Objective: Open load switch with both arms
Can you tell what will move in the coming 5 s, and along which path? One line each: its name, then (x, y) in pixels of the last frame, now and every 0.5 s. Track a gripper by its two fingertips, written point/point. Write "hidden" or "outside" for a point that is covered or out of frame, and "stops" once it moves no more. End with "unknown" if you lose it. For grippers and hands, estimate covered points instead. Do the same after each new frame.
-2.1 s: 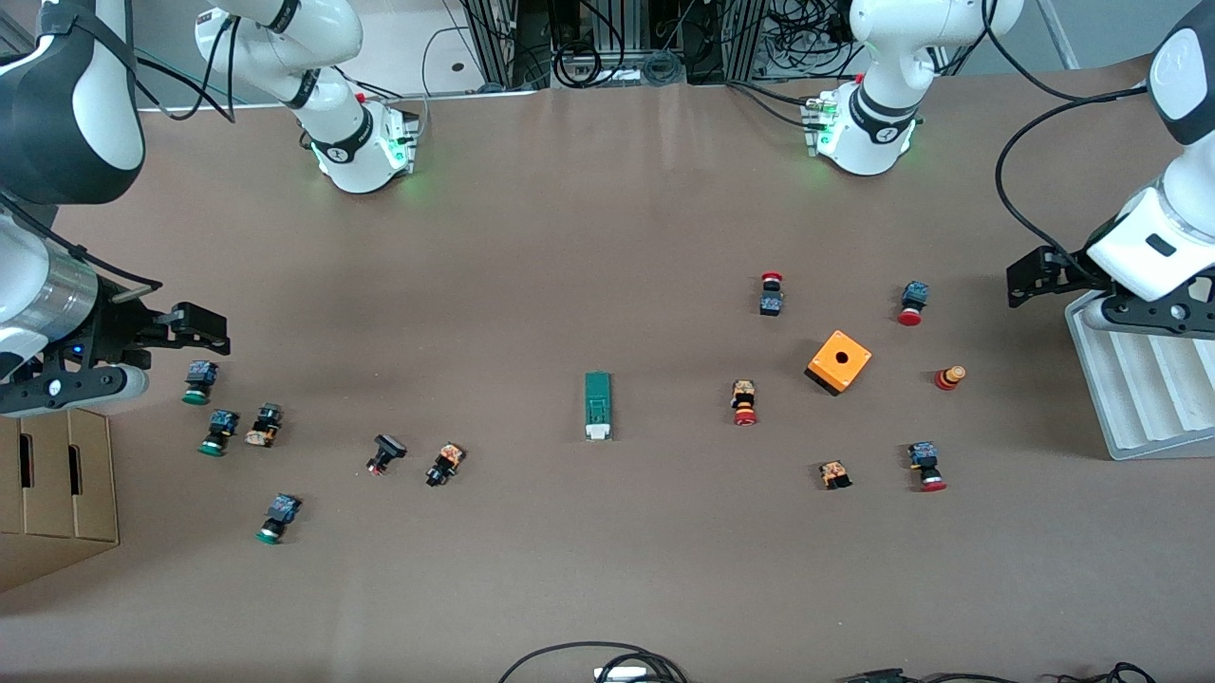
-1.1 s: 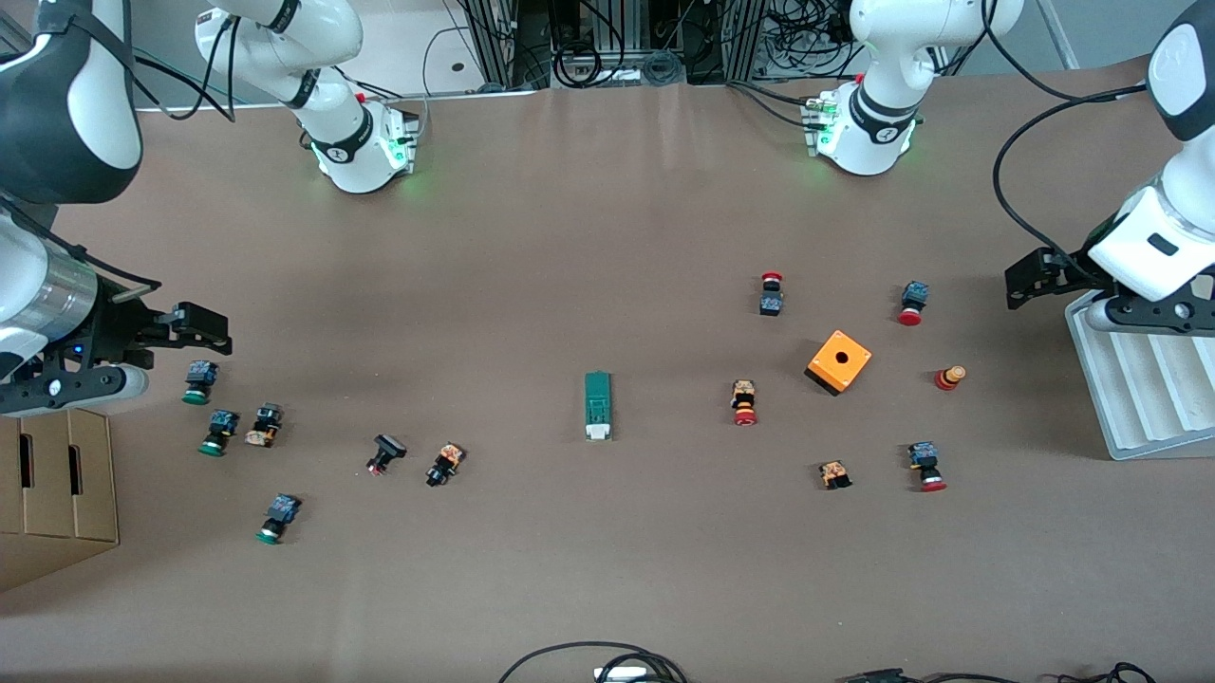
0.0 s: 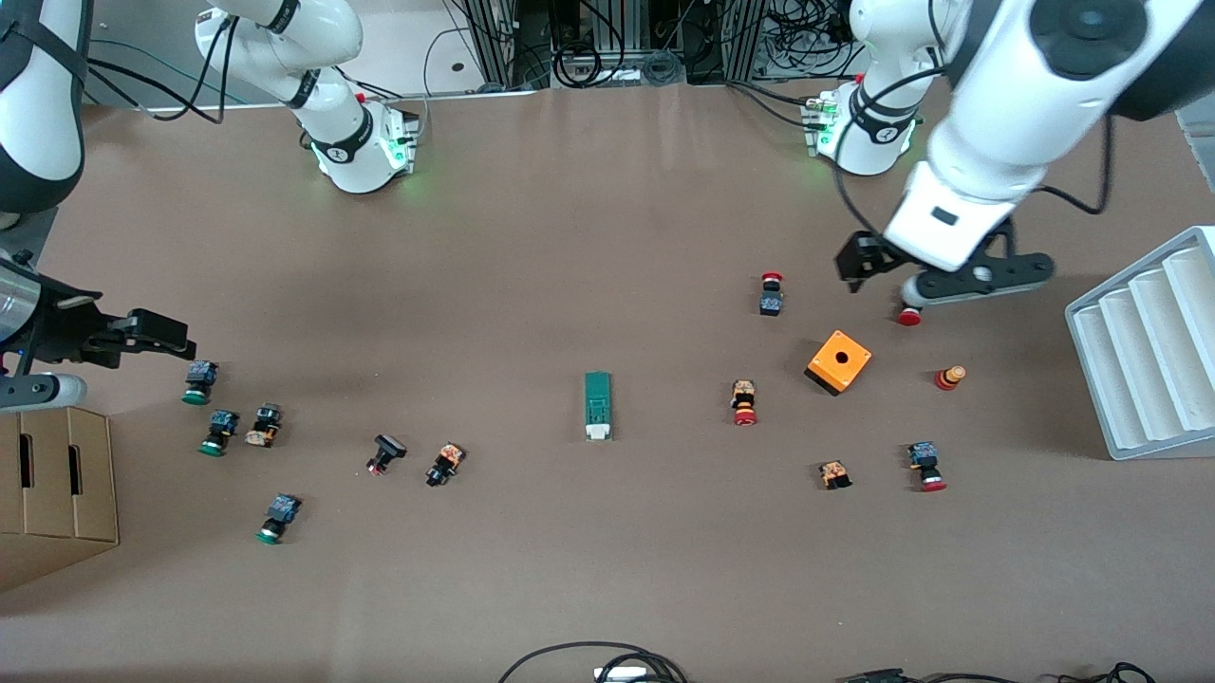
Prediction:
robot's left gripper: (855, 288)/(928, 276) (772, 296)/(843, 281) (687, 306)/(753, 287) (618, 317)/(679, 297) (577, 332)/(632, 313) (560, 344)/(611, 328) (563, 358)/(612, 347) (573, 383)/(620, 376) stops
robot's right gripper: (124, 362)/(193, 354) (112, 361)/(184, 355) (109, 362)/(180, 356) (95, 367)/(169, 361) (88, 368)/(160, 363) (100, 364)/(171, 358) (103, 363)/(174, 358) (106, 363)/(176, 358) (131, 364)/(200, 356) (192, 372)/(258, 359) (257, 385)/(320, 366)

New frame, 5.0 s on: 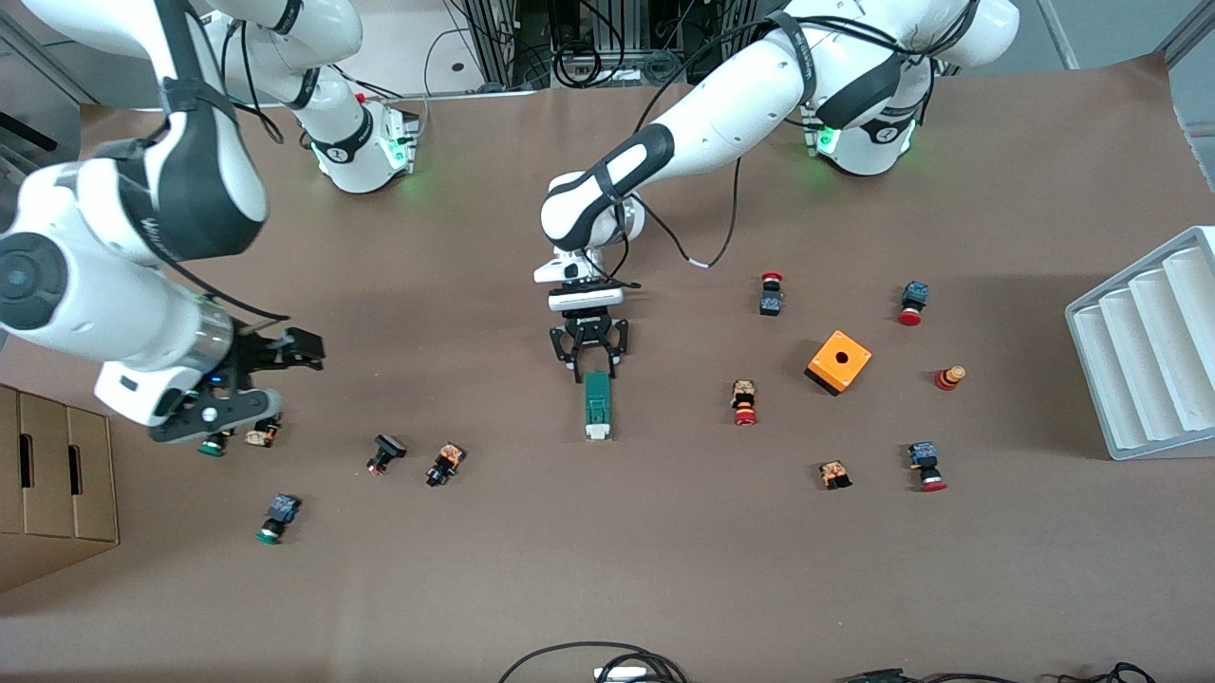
robot's right gripper: (253, 383)/(316, 365) (311, 388)/(370, 365) (335, 393)/(391, 358) (374, 427)/(426, 390) (427, 439)/(473, 400) (445, 447)/(486, 405) (474, 459)/(509, 413) (520, 454)/(550, 407) (537, 459)/(565, 411) (546, 463)/(569, 415) (557, 460)/(575, 411)

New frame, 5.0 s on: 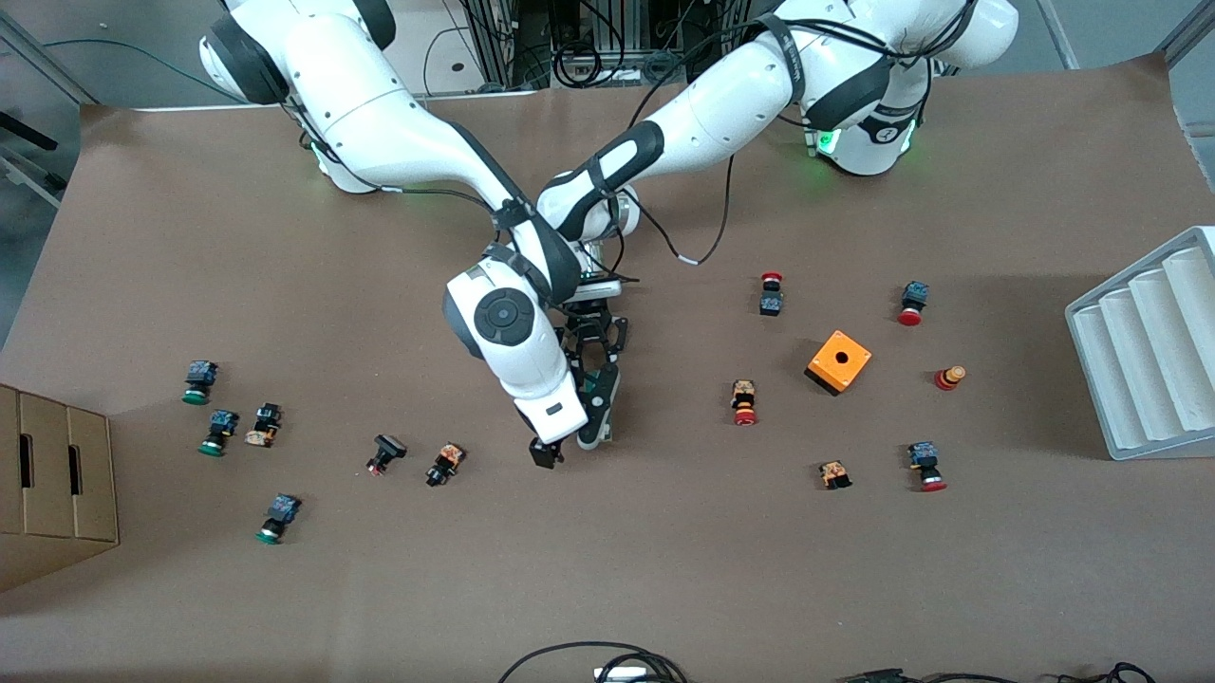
robot's right gripper: (560, 459)/(578, 410) (584, 446)/(598, 399) (589, 443)/(602, 397) (588, 456)/(602, 410) (594, 454)/(607, 408) (591, 456)/(604, 410) (590, 456)/(603, 410) (591, 455)/(603, 411) (598, 449)/(608, 409) stops

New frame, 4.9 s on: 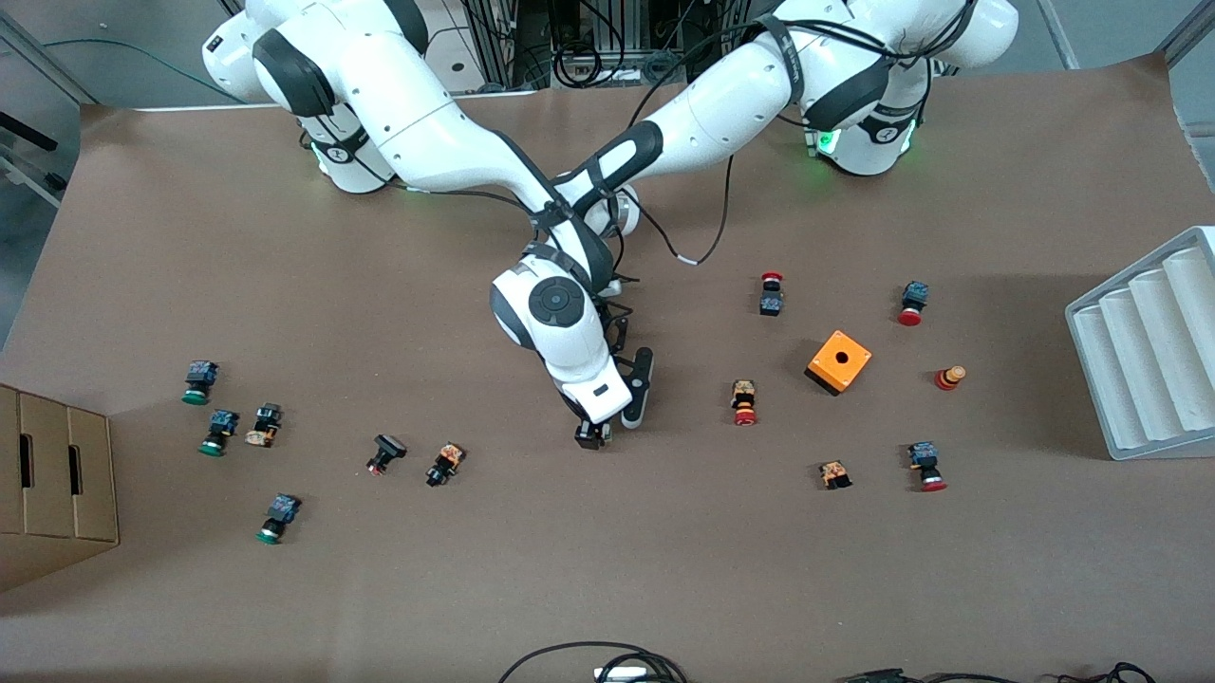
robot's right gripper: (601, 443)/(609, 410) (600, 443)/(608, 410) (600, 442)/(607, 409) (599, 442)/(607, 409) (590, 441)/(598, 408) (589, 440)/(597, 408) (589, 437)/(597, 406) (590, 432)/(598, 401) (594, 428)/(601, 396) stops

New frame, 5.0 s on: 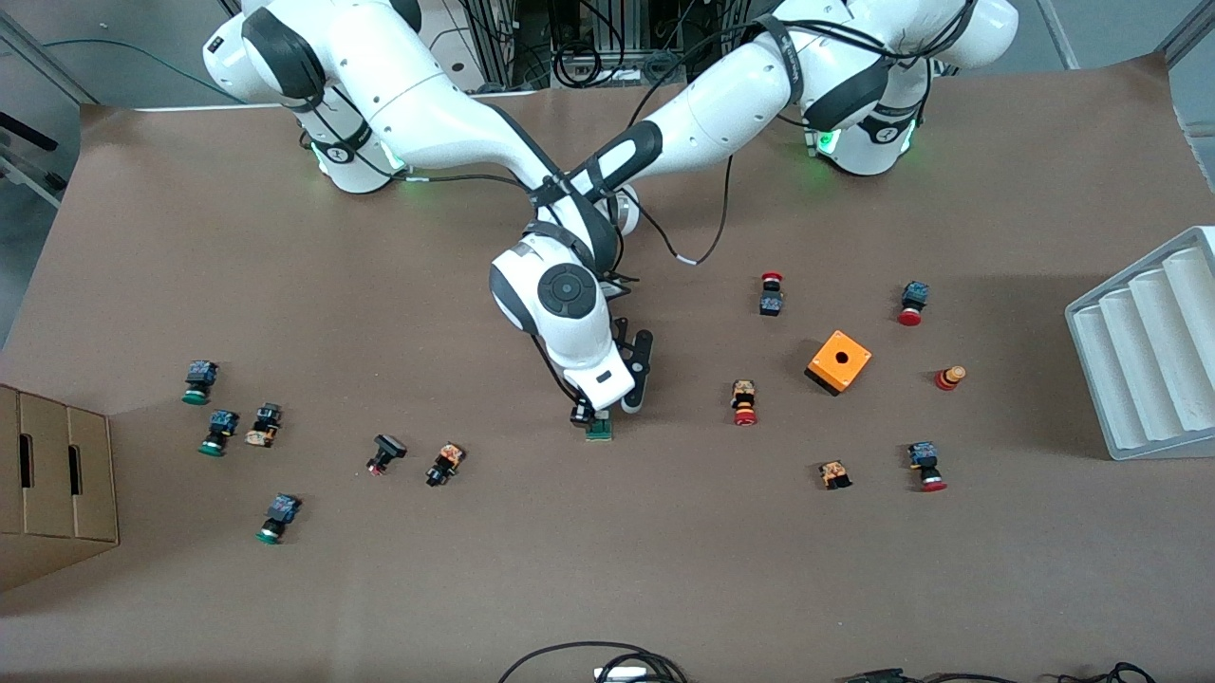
robot's right gripper: (592, 420)/(599, 387) (591, 419)/(598, 387) (591, 414)/(597, 383) (589, 406)/(595, 374) (589, 404)/(595, 373) (587, 403)/(593, 372) (586, 400)/(593, 369) (587, 394)/(593, 363) stops

